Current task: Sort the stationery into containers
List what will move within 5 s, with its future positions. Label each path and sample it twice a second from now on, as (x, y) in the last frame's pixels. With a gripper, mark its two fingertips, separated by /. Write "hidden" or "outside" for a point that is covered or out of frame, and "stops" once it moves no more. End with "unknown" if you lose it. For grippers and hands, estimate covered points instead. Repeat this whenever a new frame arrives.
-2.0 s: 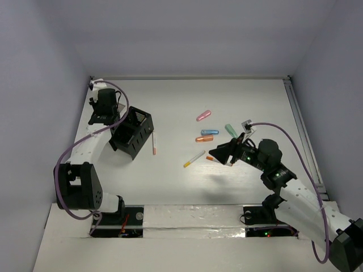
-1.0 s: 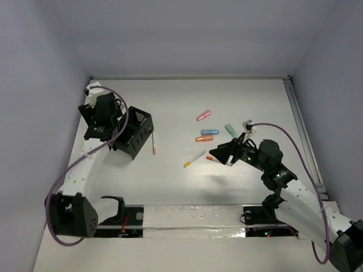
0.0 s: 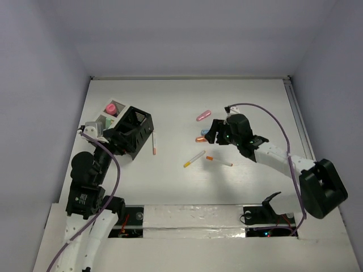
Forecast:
pink correction tape: (204, 116) (204, 116) (204, 116) (202, 114) (200, 113) (183, 108) (156, 102) (139, 107) (136, 120) (137, 124) (137, 124)
right gripper: (205, 138)/(218, 144) (200, 126)/(211, 130) (195, 117)/(206, 120) (195, 115)/(204, 117) (196, 114)/(202, 115) (179, 108)/(186, 110) (152, 99)/(158, 104) (135, 105)/(141, 109) (129, 107)/(139, 113) (156, 108)/(165, 116) (206, 118)/(216, 123)

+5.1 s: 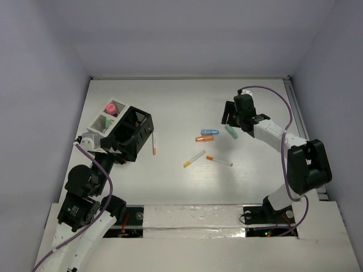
green correction tape: (231, 131) (231, 131) (230, 130) (167, 101) (136, 112) hidden hidden hidden hidden hidden hidden
right gripper: (222, 123)/(233, 126) (224, 134)/(236, 134) (226, 129)/(233, 129) (164, 99)/(170, 103) (133, 110)/(138, 112) (129, 110)/(140, 113) (168, 109)/(178, 116) (199, 121)/(208, 130) (202, 127)/(211, 136) (203, 129)/(209, 134) (208, 127)/(213, 125)

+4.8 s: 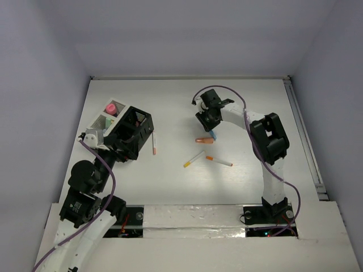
blue correction tape: (211, 132) (213, 124) (175, 117) (137, 110) (136, 115) (136, 121) (137, 124) stops
orange correction tape: (204, 141) (204, 141) (204, 141) (204, 141) (204, 141) (204, 141) (205, 140) (207, 138) (207, 132) (175, 108) (148, 105)
right gripper: (206, 130)/(212, 129) (209, 123)/(214, 121) (171, 114)/(177, 115) (133, 105)/(140, 109) (153, 114)/(160, 121) (181, 127)/(189, 137) (195, 135)/(203, 145) (200, 137)/(206, 140) (204, 134)/(209, 131) (171, 106)/(178, 111) (145, 103)/(151, 107)

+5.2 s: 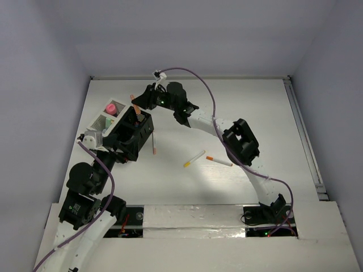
orange correction tape: (135, 104) (135, 122) (136, 124) (136, 124) hidden hidden (136, 124) (136, 124) (136, 124) hidden hidden
white marker with peach cap: (154, 143) (154, 143) (154, 143) (154, 143) (154, 143) hidden hidden hidden hidden (142, 113) hidden
left gripper: (117, 134)/(138, 137) (119, 134)/(138, 138) (130, 131)/(146, 138) (146, 126)/(160, 137) (152, 128)/(164, 139) (149, 136)/(161, 143) (148, 143)/(159, 145) (151, 142)/(158, 143) (151, 139)/(155, 140) (141, 121)/(146, 121) (124, 121)/(129, 122)
right gripper: (132, 101)/(138, 105) (136, 107)/(147, 114) (164, 117)/(175, 126) (199, 126)/(209, 137) (208, 130)/(218, 142) (207, 133)/(217, 145) (205, 135)/(217, 147) (205, 135)/(216, 148) (206, 135)/(217, 149) stops

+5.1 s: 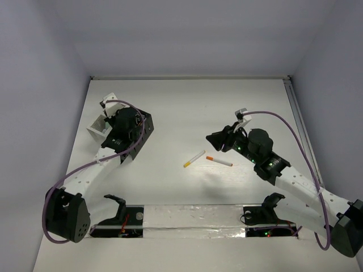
white marker with yellow cap: (194, 159) (194, 159) (194, 159) (194, 159) (194, 159) (194, 158) (193, 158) (193, 158) (192, 158) (165, 134) (143, 127)
left gripper: (120, 122)/(125, 123) (113, 130)/(125, 131) (108, 137)/(121, 133) (113, 134)/(127, 136) (119, 131)/(135, 140) (117, 133)/(136, 140) (112, 138)/(133, 138) stops
right gripper: (206, 137)/(218, 151) (206, 138)/(219, 152) (206, 138)/(218, 152) (199, 144)/(211, 155) (192, 151)/(202, 158) (188, 155)/(198, 158) (186, 153)/(196, 155) (185, 152)/(193, 152) (187, 153)/(192, 152) (159, 125)/(165, 128) (136, 118)/(143, 123)

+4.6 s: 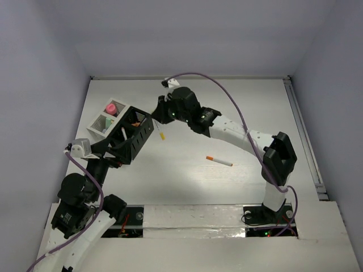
white marker with yellow cap: (158, 127) (141, 127) (124, 128) (126, 134) stops
white marker with orange cap: (220, 161) hidden hidden (220, 161) (220, 161) (220, 161) (218, 161) (198, 152) (152, 129) (123, 120) (122, 128)
right gripper: (152, 116)/(158, 121) (133, 118)/(141, 124) (115, 120)/(124, 127) (138, 126)/(149, 138) (190, 134)/(199, 148) (202, 147)/(211, 159) (208, 155)/(215, 159) (194, 149)/(199, 149) (150, 127)/(155, 130) (120, 117)/(126, 121) (116, 122)/(124, 127)

